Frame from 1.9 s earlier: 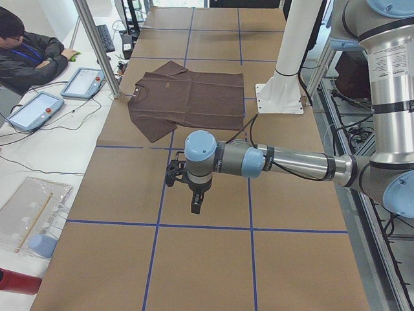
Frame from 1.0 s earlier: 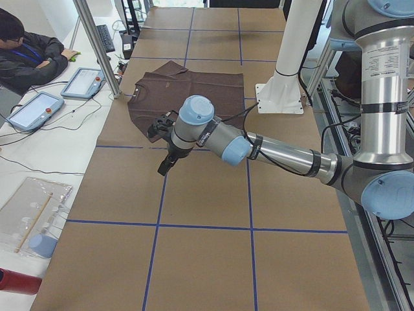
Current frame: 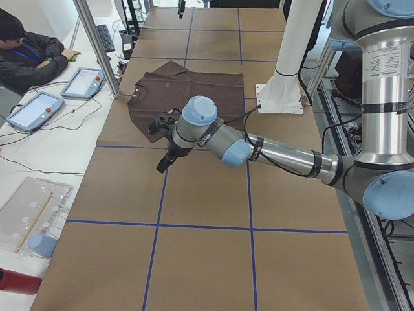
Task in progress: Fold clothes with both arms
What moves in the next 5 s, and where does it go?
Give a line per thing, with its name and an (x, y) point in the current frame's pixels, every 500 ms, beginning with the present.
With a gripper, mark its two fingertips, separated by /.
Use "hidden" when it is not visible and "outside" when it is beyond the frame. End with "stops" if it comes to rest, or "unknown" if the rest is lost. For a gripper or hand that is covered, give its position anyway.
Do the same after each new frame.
robot's right gripper: (179, 22)/(178, 18) (169, 47)/(169, 43) (166, 58)/(168, 53) (168, 63)/(169, 58) (169, 64)/(170, 59) (169, 65)/(170, 60) (168, 63)/(169, 63) (167, 62)/(167, 61) (167, 70)/(167, 70) (163, 75)/(163, 74) (161, 75)/(162, 73)

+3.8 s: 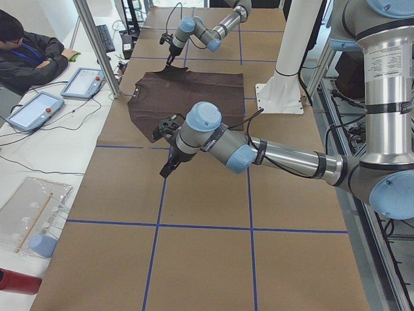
robot's left gripper: (165, 175)/(179, 159) (165, 175)/(179, 159) (165, 175)/(179, 158) (162, 172)/(177, 156) (156, 144)/(172, 130) (155, 131)/(162, 116) (151, 139)/(153, 128) (149, 141)/(150, 134) stops
robot's right gripper: (167, 67)/(167, 67) (164, 74)/(164, 74) (162, 75)/(163, 74) (157, 73)/(160, 67) (160, 57)/(162, 50) (172, 36)/(171, 30) (177, 29)/(176, 23) stops

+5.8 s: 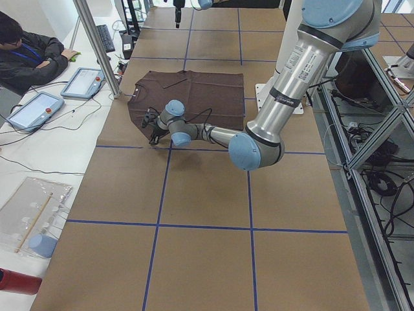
robot's left gripper: (151, 143)/(152, 137) (152, 145)/(153, 139) (152, 144)/(154, 138) (152, 143)/(154, 138) (153, 140)/(153, 139) (154, 130)/(154, 130) (163, 111)/(163, 111) (162, 107)/(162, 107) (161, 105)/(162, 101) (173, 105)/(177, 93) (193, 107)/(197, 94)
robot's right gripper: (178, 28)/(177, 23) (178, 28)/(177, 23) (178, 28)/(177, 23) (178, 28)/(177, 23) (178, 28)/(177, 23) (178, 28)/(177, 23) (178, 28)/(177, 23) (178, 28)/(177, 23) (178, 29)/(177, 24) (183, 36)/(183, 31) (203, 52)/(204, 47)

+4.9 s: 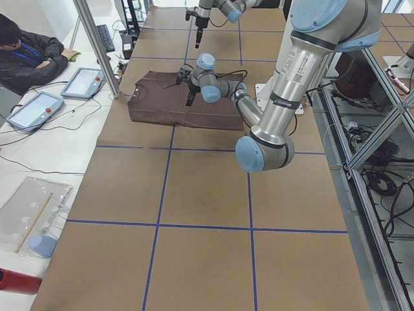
robot's left gripper: (189, 106)/(193, 93) (208, 112)/(211, 99) (226, 121)/(226, 114) (234, 129)/(234, 122) (237, 131)/(236, 124) (238, 131)/(238, 124) (238, 131)/(238, 124) (240, 131)/(240, 124) (241, 131)/(241, 124) (241, 130)/(241, 125) (241, 127)/(241, 126)
robot's right gripper: (198, 49)/(199, 44) (222, 57)/(223, 51) (232, 58)/(233, 52) stops

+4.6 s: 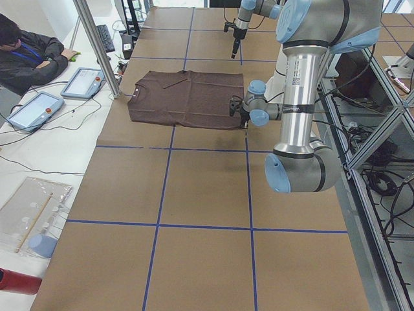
robot's left gripper: (241, 129)/(241, 126) (241, 125)/(241, 125) (242, 122)/(242, 122) stops
robot's right gripper: (233, 58)/(234, 53) (235, 61)/(236, 55) (238, 71)/(239, 66) (239, 75)/(240, 69) (238, 77)/(240, 71) stops

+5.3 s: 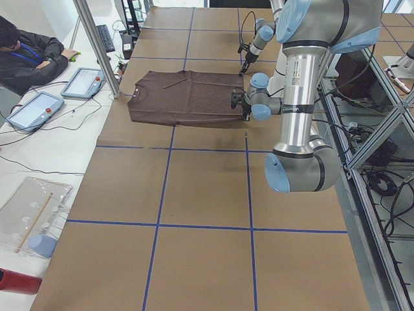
brown T-shirt: (188, 98) (189, 97) (194, 96) (205, 94) (208, 94) (202, 96) (197, 98) stops
robot's left gripper: (243, 119)/(243, 119) (243, 119)/(243, 118) (248, 105)/(248, 104) (263, 81)/(263, 81) (245, 82)/(245, 82) (213, 89)/(213, 88) (189, 102)/(189, 102) (179, 116)/(179, 116) (177, 121)/(177, 120) (176, 122)/(178, 118) (181, 121)/(185, 109)
robot's right gripper: (240, 76)/(241, 74) (240, 74)/(240, 74) (244, 61)/(244, 61) (252, 40)/(252, 39) (240, 39)/(241, 39) (215, 45)/(216, 44) (196, 55)/(196, 55) (187, 68)/(187, 68) (186, 70)/(186, 70) (185, 72)/(187, 69) (186, 69)/(188, 61)

